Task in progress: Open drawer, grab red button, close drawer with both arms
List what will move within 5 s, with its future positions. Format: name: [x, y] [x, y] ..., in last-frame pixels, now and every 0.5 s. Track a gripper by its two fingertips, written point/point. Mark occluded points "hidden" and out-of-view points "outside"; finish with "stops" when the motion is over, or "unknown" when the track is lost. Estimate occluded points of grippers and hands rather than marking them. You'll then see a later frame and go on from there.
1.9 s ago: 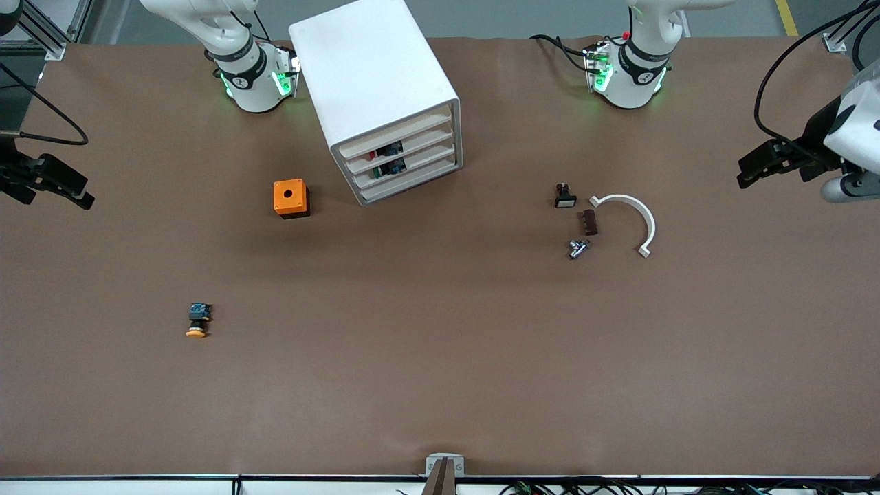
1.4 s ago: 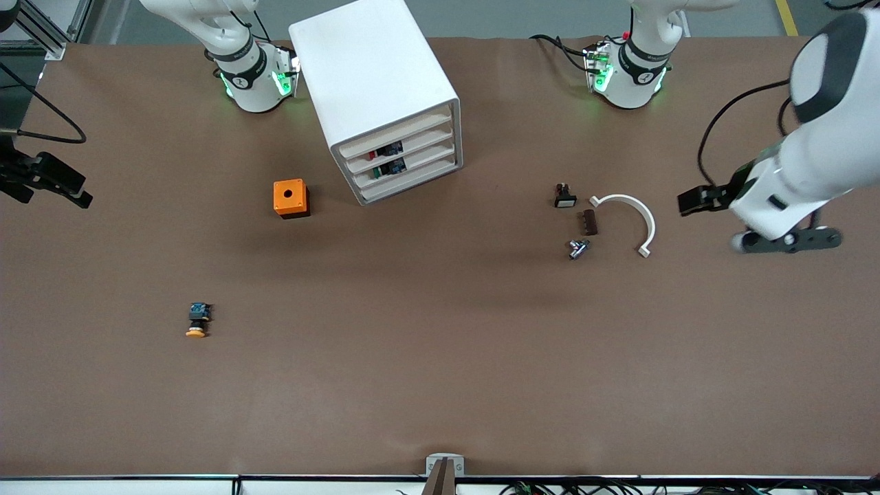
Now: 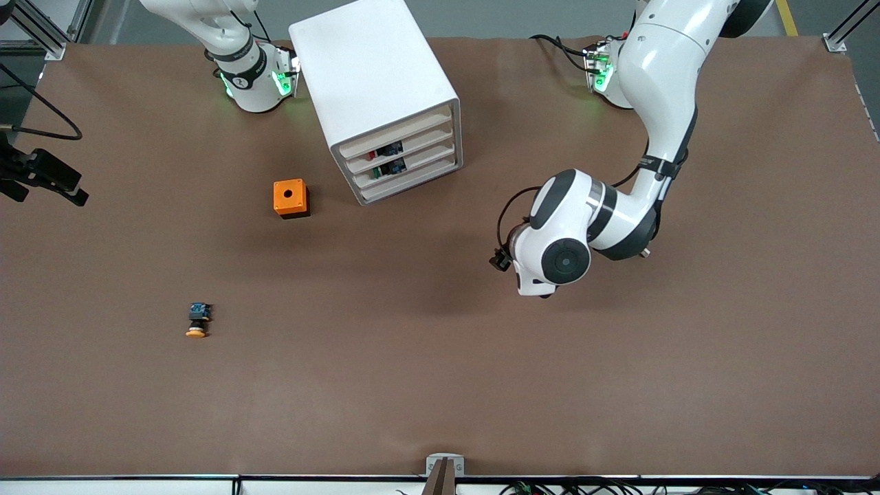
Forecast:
red push button: [385, 150] [385, 150] [385, 150] [385, 150] [385, 150] [387, 153] [396, 169] [405, 184] [410, 195] stops
white drawer: [382, 110] [382, 110] [382, 110] [382, 110] [382, 110] [384, 113] [391, 129] [399, 144] [404, 155] stops
robot's left gripper: [498, 251]/[524, 222] [476, 231]/[485, 194] [458, 210]/[455, 174] [439, 194]/[434, 166] [427, 169]/[422, 149] [416, 153]/[412, 140] [415, 150]/[414, 146] [434, 184]/[433, 180] [442, 196]/[440, 191] [446, 216]/[441, 190] [498, 265]/[494, 230]
robot's right gripper: [27, 197]/[83, 201] [27, 197]/[83, 201] [29, 197]/[85, 201] [31, 195]/[86, 199] [31, 195]/[86, 199] [31, 195]/[86, 199] [31, 195]/[86, 199] [31, 195]/[86, 199] [69, 196]/[119, 207] [175, 193]/[215, 218] [282, 176]/[312, 210]

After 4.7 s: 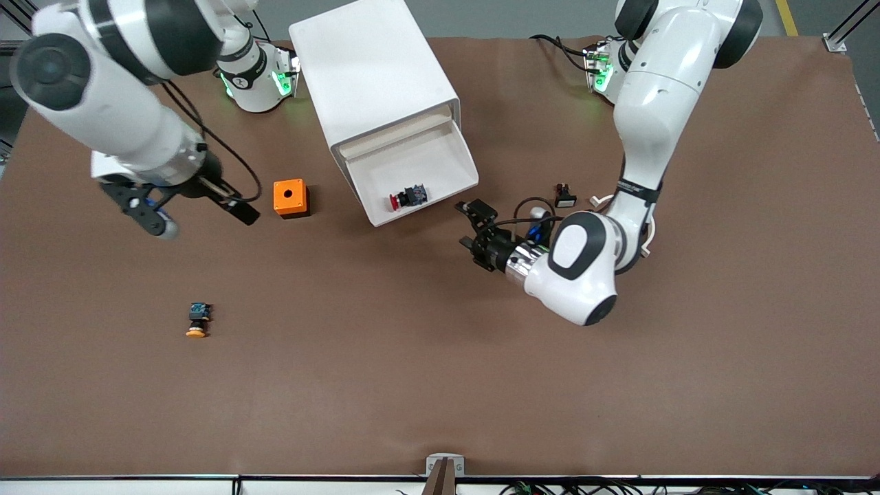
red push button: [408, 198] [408, 198] [408, 198] [408, 198] [408, 198] [408, 197] [398, 203] [338, 243] [267, 292] [238, 316] [230, 322]
robot's left gripper: [462, 238]/[457, 206] [529, 278]/[526, 239] [595, 290]/[595, 244] [632, 287]/[648, 243] [650, 268]/[686, 237] [666, 258]/[713, 237] [649, 257]/[698, 240] [576, 274]/[622, 265] [523, 288]/[564, 283] [454, 247]/[492, 240] [422, 213]/[458, 203]
robot's right gripper: [221, 187]/[255, 217] [314, 172]/[340, 207] [373, 166]/[391, 200] [396, 177]/[410, 210] [405, 178]/[418, 208] [410, 187]/[416, 201] [404, 185]/[414, 198] [339, 230]/[355, 240] [249, 279]/[266, 284] [228, 307]/[245, 308] [221, 312]/[237, 312]

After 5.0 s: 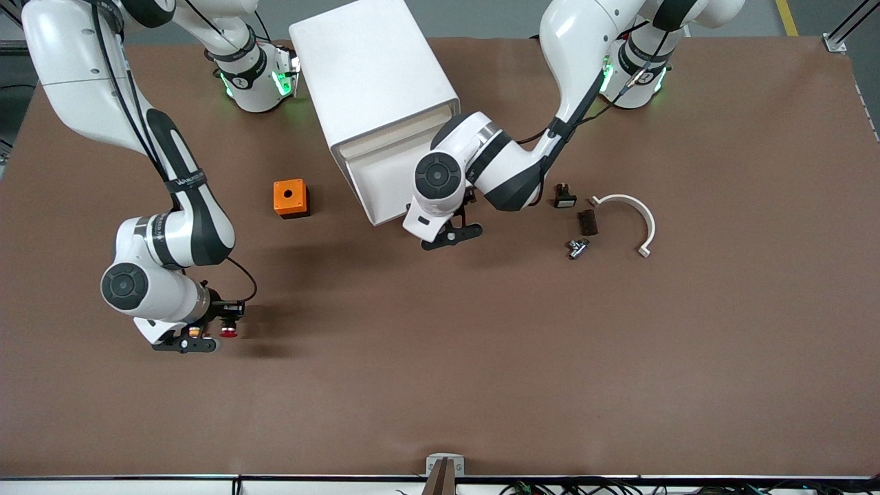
white drawer: [403, 157] [391, 132] [384, 115] stops
robot's left gripper: [421, 213]/[457, 202] [408, 188]/[444, 177] [401, 173]/[436, 162] [396, 163]/[430, 151] [424, 207]/[459, 190] [542, 276]/[580, 252] [673, 264]/[716, 241] [737, 231]/[790, 214] [772, 203]/[830, 190] [772, 181]/[830, 169] [763, 181]/[820, 170]
robot's right gripper: [221, 312]/[237, 313] [224, 318]/[240, 318] [219, 318]/[245, 319] [195, 323]/[234, 325] [148, 308]/[195, 309] [104, 259]/[156, 264] [79, 206]/[134, 215] [83, 198]/[138, 207] [72, 198]/[129, 205] [66, 196]/[122, 203] [57, 196]/[114, 203]

